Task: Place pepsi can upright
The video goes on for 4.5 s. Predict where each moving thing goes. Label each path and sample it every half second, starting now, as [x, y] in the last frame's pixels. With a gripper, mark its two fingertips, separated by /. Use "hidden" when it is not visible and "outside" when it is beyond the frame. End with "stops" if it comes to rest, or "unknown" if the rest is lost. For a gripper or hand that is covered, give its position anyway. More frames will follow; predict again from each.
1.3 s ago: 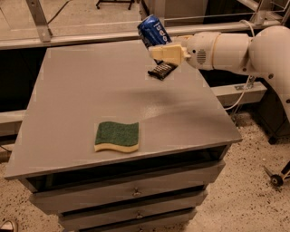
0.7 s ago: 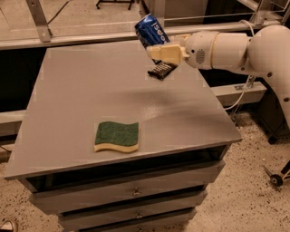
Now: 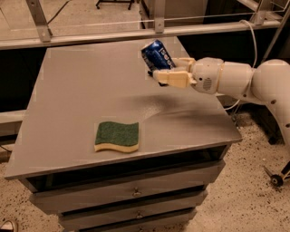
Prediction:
blue pepsi can: [160, 63] [162, 76] [166, 83] [172, 87] [181, 89] [181, 89] [183, 90] stops
robot gripper: [155, 75]/[159, 63] [158, 89]/[162, 76] [164, 97]/[167, 82] [169, 101]/[172, 86] [176, 104]/[179, 88] [175, 105]/[178, 89] [184, 115]/[182, 87] [195, 122]/[189, 82] [200, 115]/[194, 74] [210, 90]/[206, 42]

